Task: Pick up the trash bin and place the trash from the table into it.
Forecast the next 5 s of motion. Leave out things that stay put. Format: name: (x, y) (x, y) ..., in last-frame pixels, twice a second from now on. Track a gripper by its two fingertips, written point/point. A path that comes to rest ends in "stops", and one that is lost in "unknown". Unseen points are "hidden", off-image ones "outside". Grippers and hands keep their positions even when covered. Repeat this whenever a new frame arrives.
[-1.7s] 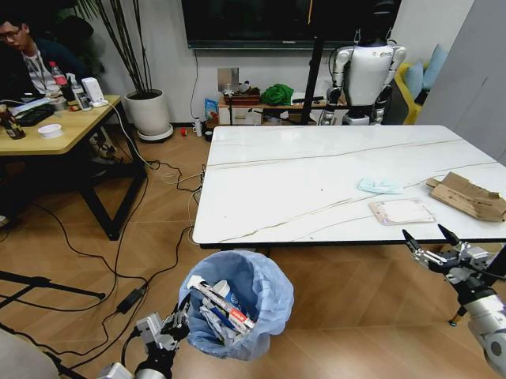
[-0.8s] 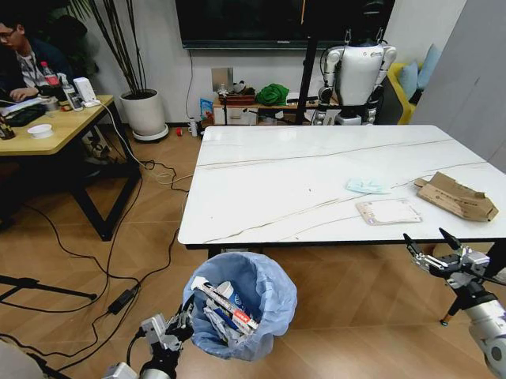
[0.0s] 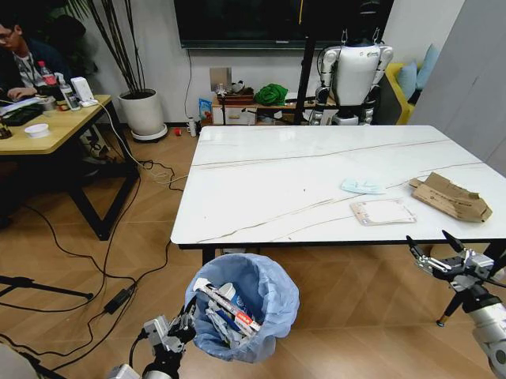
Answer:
trash bin with blue liner: (243, 306) (243, 308) (244, 309) (244, 309) (245, 309) (245, 310) (246, 313) (243, 316) (239, 315) (235, 314) (230, 312)
flat whitish plastic package: (383, 212) (377, 212) (367, 212) (354, 212) (340, 213) (324, 213) (309, 214) (301, 214) stops
light blue face mask: (362, 186) (357, 186) (348, 187) (336, 187) (323, 188) (309, 188) (296, 188) (289, 188) stops
torn brown cardboard box: (451, 197) (445, 198) (435, 198) (422, 198) (408, 199) (393, 199) (379, 199) (372, 199) stops
robot's left gripper: (195, 300)/(195, 299) (196, 300)/(196, 300) (197, 301)/(197, 301) (197, 301)/(197, 301) (198, 301)/(199, 301) (199, 302)/(199, 302) (199, 304)/(199, 304) (196, 310)/(197, 310) (190, 308)/(191, 308) (188, 308)/(189, 308) (183, 308)/(183, 308)
robot's right gripper: (440, 232)/(410, 238) (442, 233)/(412, 239) (442, 235)/(412, 241) (442, 235)/(412, 241) (442, 234)/(412, 241) (440, 234)/(411, 240) (439, 234)/(409, 241) (435, 235)/(405, 244) (394, 220)/(368, 229) (359, 216)/(335, 219) (339, 211)/(319, 211)

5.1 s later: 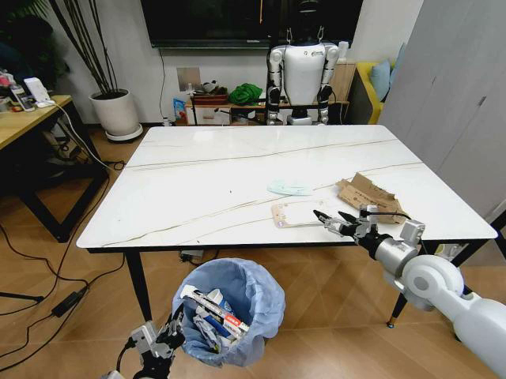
trash bin with blue liner: (229, 311) (227, 310) (225, 310) (225, 309) (226, 309) (227, 308) (229, 306) (226, 306) (227, 311) (237, 309) (241, 309)
flat whitish plastic package: (301, 214) (301, 214) (301, 214) (300, 213) (298, 211) (301, 203) (314, 178) (292, 188) (273, 223) (260, 243) (262, 255)
robot's left gripper: (182, 307)/(183, 307) (181, 307)/(181, 307) (180, 307)/(180, 307) (180, 307)/(180, 307) (180, 307)/(180, 307) (182, 306)/(182, 306) (183, 303)/(183, 303) (179, 304)/(179, 304) (181, 311)/(182, 311) (194, 307)/(195, 307) (196, 306)/(196, 306)
robot's right gripper: (336, 212)/(316, 211) (335, 216)/(315, 215) (328, 218)/(308, 218) (322, 216)/(309, 216) (317, 215)/(314, 215) (321, 207)/(321, 207) (331, 182)/(331, 182) (314, 191)/(314, 191) (296, 228)/(295, 229) (282, 252)/(282, 252) (285, 265)/(285, 266)

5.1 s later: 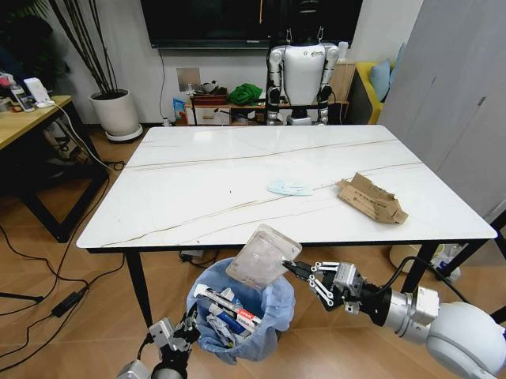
flat whitish plastic package: (263, 257) (255, 271) (255, 271) (254, 273) (253, 274) (254, 277) (255, 278) (251, 276) stops
robot's right gripper: (287, 265)/(287, 265) (288, 265)/(287, 269) (288, 265)/(286, 271) (307, 214)/(291, 236) (320, 199)/(299, 223) (319, 193)/(300, 211) (329, 188)/(310, 202) (308, 186)/(291, 199) (303, 182)/(287, 195) (306, 186)/(293, 196) (301, 189)/(297, 193)

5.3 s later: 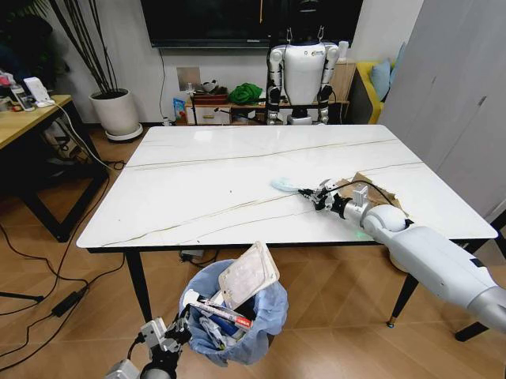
trash bin with blue liner: (234, 311) (235, 313) (236, 311) (237, 309) (243, 309) (249, 311) (251, 312) (248, 311) (244, 311) (240, 310) (237, 308)
flat whitish plastic package: (248, 275) (251, 277) (252, 276) (253, 275) (257, 275) (262, 276) (266, 275) (264, 274) (260, 274) (257, 272) (254, 270)
light blue face mask: (291, 186) (292, 174) (279, 205) (266, 236) (245, 266) (240, 275) (245, 305) (243, 312) (238, 311) (235, 310) (232, 309)
robot's left gripper: (189, 307)/(189, 307) (191, 307)/(192, 307) (191, 304)/(191, 304) (194, 303)/(194, 303) (199, 302)/(199, 302) (203, 305)/(204, 305) (207, 305)/(207, 305) (204, 306)/(204, 306) (198, 304)/(199, 304) (194, 301)/(194, 301) (190, 300)/(191, 300)
robot's right gripper: (300, 191)/(300, 191) (307, 174)/(307, 174) (297, 179)/(297, 179) (281, 243)/(281, 243) (269, 260)/(269, 260) (260, 275)/(260, 275) (264, 259)/(262, 282) (292, 191)/(279, 230) (375, 120)/(348, 138) (447, 176)/(414, 183) (448, 223)/(417, 232)

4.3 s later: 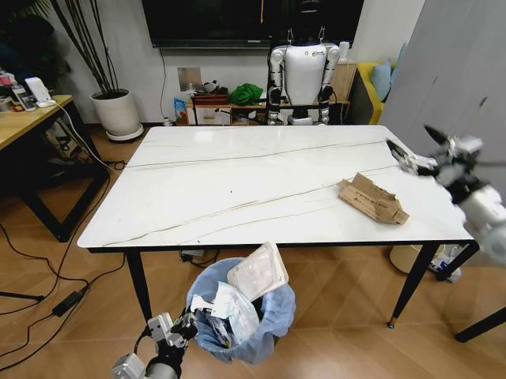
trash bin with blue liner: (241, 310) (239, 308) (236, 306) (236, 306) (237, 308) (236, 315) (237, 323) (237, 323) (235, 321) stops
flat whitish plastic package: (258, 273) (255, 271) (252, 269) (252, 268) (253, 271) (253, 277) (255, 283) (254, 284) (253, 283) stops
light blue face mask: (236, 311) (233, 309) (231, 308) (231, 308) (232, 310) (230, 316) (232, 323) (230, 326) (229, 324) stops
torn brown cardboard box: (372, 199) (366, 199) (361, 200) (342, 200) (318, 201) (313, 201) stops
robot's left gripper: (196, 302)/(196, 302) (190, 300)/(190, 300) (190, 299)/(191, 299) (192, 300)/(192, 300) (192, 301)/(193, 301) (189, 308)/(189, 307) (192, 314)/(192, 314) (192, 313)/(192, 313) (190, 310)/(190, 310) stops
robot's right gripper: (422, 129)/(391, 142) (461, 210)/(427, 217) (432, 233)/(402, 242) (431, 236)/(401, 244) (430, 236)/(400, 245) (384, 201)/(360, 216) (346, 179)/(328, 192) (343, 181)/(326, 191) (323, 182)/(308, 191) (319, 181)/(305, 190) (314, 179)/(300, 188)

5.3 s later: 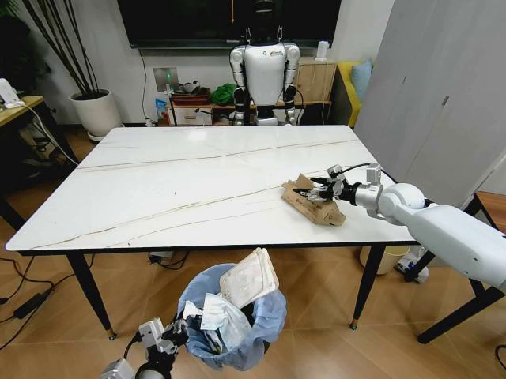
trash bin with blue liner: (232, 317) (231, 316) (231, 316) (232, 316) (237, 317) (243, 319) (251, 321) (257, 322) (252, 318) (248, 314) (247, 313)
flat whitish plastic package: (249, 279) (248, 279) (248, 279) (249, 279) (254, 280) (261, 282) (270, 287) (274, 287) (269, 282) (265, 278) (263, 276)
light blue face mask: (226, 321) (225, 321) (225, 321) (226, 321) (230, 321) (236, 321) (244, 324) (250, 324) (245, 319) (241, 316) (240, 315)
torn brown cardboard box: (313, 201) (312, 202) (311, 202) (312, 200) (315, 200) (311, 208) (285, 244) (241, 249) (231, 254) (224, 261) (228, 269)
robot's left gripper: (188, 309)/(188, 309) (187, 308)/(187, 308) (186, 308)/(187, 308) (187, 308)/(188, 307) (193, 308)/(193, 308) (199, 307)/(199, 307) (207, 308)/(207, 308) (212, 308)/(213, 308) (209, 306)/(209, 305) (203, 301)/(203, 301) (203, 301)/(204, 301)
robot's right gripper: (310, 179)/(296, 189) (306, 177)/(292, 186) (302, 180)/(295, 184) (298, 179)/(298, 179) (305, 162)/(305, 162) (283, 181)/(283, 181) (259, 209)/(259, 209) (215, 212)/(215, 212) (208, 214)/(208, 215) (201, 237)/(201, 237) (209, 242)/(208, 242)

